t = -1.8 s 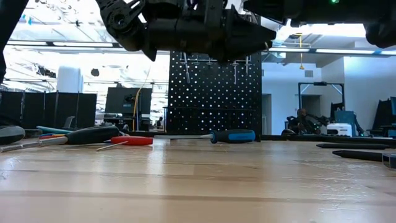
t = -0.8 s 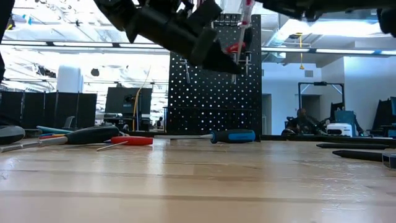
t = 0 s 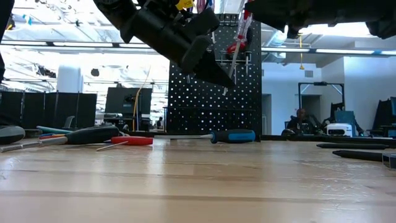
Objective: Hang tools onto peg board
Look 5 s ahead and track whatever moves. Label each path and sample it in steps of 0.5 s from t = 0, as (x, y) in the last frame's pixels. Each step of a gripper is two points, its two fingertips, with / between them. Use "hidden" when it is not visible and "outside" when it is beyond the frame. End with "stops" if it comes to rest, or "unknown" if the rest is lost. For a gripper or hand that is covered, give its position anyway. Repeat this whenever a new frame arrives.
red and clear handled screwdriver: (239, 41) (239, 41) (239, 41) (239, 41) (239, 43) (242, 39) (250, 33) (256, 28) (255, 22) stops
robot's left gripper: (231, 84)/(232, 85) (230, 87)/(230, 87) (233, 84)/(233, 84) (233, 85)/(233, 85) (230, 88)/(230, 89) (231, 88)/(231, 88) (242, 71)/(242, 69) (248, 56)/(251, 55) (242, 47)/(243, 45) (235, 66)/(238, 66) (237, 61)/(241, 60)
robot's right gripper: (245, 13)/(246, 18) (244, 10)/(245, 20) (241, 11)/(241, 17) (241, 7)/(240, 20) (242, 5)/(239, 17) (234, 2)/(233, 8) outside (250, 0)/(253, 6) outside stops

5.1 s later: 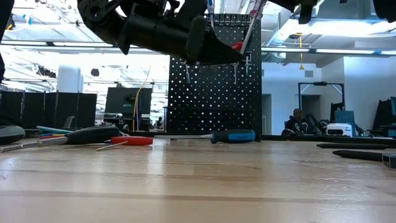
red and clear handled screwdriver: (252, 23) (253, 22) (253, 23) (253, 24) (244, 9) hidden (228, 2) hidden hidden hidden (222, 12)
robot's left gripper: (237, 59)/(241, 58) (241, 54)/(242, 53) (242, 56)/(244, 55) (243, 57)/(244, 57) (233, 43)/(233, 43) (228, 4)/(228, 4) (229, 23)/(229, 23) (225, 26)/(225, 26) (220, 30)/(220, 30) (220, 36)/(223, 34) (223, 44)/(230, 42)

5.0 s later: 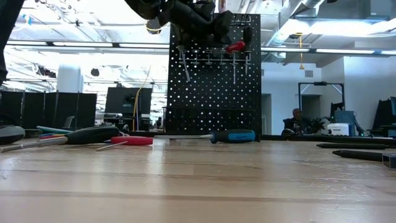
blue and black screwdriver: (209, 136) (209, 136) (209, 136) (209, 136) (209, 136) (214, 137) (224, 115) (226, 53) (207, 2) stops
robot's left gripper: (223, 44)/(230, 42) (230, 38)/(237, 38) (206, 48)/(210, 50) (172, 75)/(172, 79) (167, 126)/(168, 131) (163, 146)/(164, 148) (167, 138)/(167, 138) (175, 58)/(175, 58) (164, 22)/(164, 22) (168, 25)/(168, 25) (168, 27)/(168, 27)
robot's right gripper: outside outside outside (250, 23)/(254, 39) (234, 94)/(242, 101) (231, 94)/(238, 102) (247, 57)/(248, 70) outside/(251, 19) (218, 15)/(220, 33) outside outside

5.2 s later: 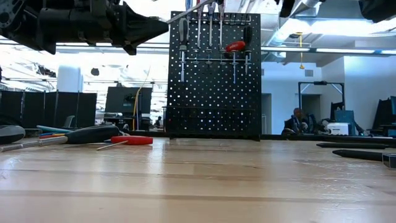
blue and black screwdriver: (208, 2) (231, 12) (234, 17) (233, 19) (238, 24) (259, 36) (279, 91) (273, 130) (257, 138) (254, 138) (258, 138)
robot's left gripper: (168, 28)/(168, 27) (165, 55)/(167, 55) (194, 64)/(194, 66) (218, 76)/(221, 79) (221, 76)/(221, 77) (224, 71)/(224, 71) (226, 63)/(226, 63) (223, 88)/(223, 88) (232, 136)/(235, 140) (221, 143)/(222, 144) (216, 144)/(216, 145)
robot's right gripper: outside outside outside outside outside outside outside outside/(336, 11) (330, 42)/(336, 49) (329, 40)/(334, 48) (328, 39)/(333, 47)

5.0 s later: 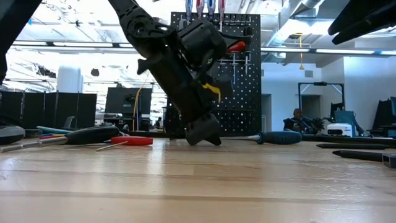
blue and black screwdriver: (258, 138) (269, 139) (272, 139) (277, 139) (285, 139) hidden hidden hidden hidden hidden hidden
black metal chisel: (354, 146) (354, 146) (354, 146) (366, 147) (384, 148) (387, 149) stops
robot's left gripper: (216, 144)/(216, 145) (228, 132)/(231, 139) (228, 140)/(230, 145) (231, 142)/(231, 142) (231, 131)/(231, 131) (216, 39)/(216, 39) outside outside outside outside outside
robot's right gripper: (328, 39)/(333, 47) (328, 39)/(333, 47) (327, 38)/(332, 46) (327, 38)/(332, 46) (335, 25)/(336, 36) outside (318, 17)/(324, 27) (277, 25)/(271, 37) outside/(262, 19) outside outside

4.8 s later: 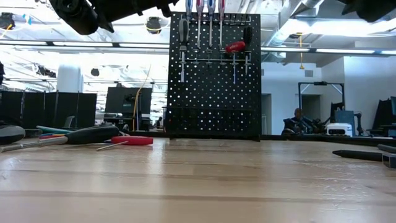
robot's left gripper: outside outside outside (231, 31)/(232, 30) (231, 48)/(232, 49) (232, 46)/(233, 46) (231, 39)/(231, 39) outside (244, 15)/(244, 15) (237, 29)/(237, 29) (235, 36)/(235, 36)

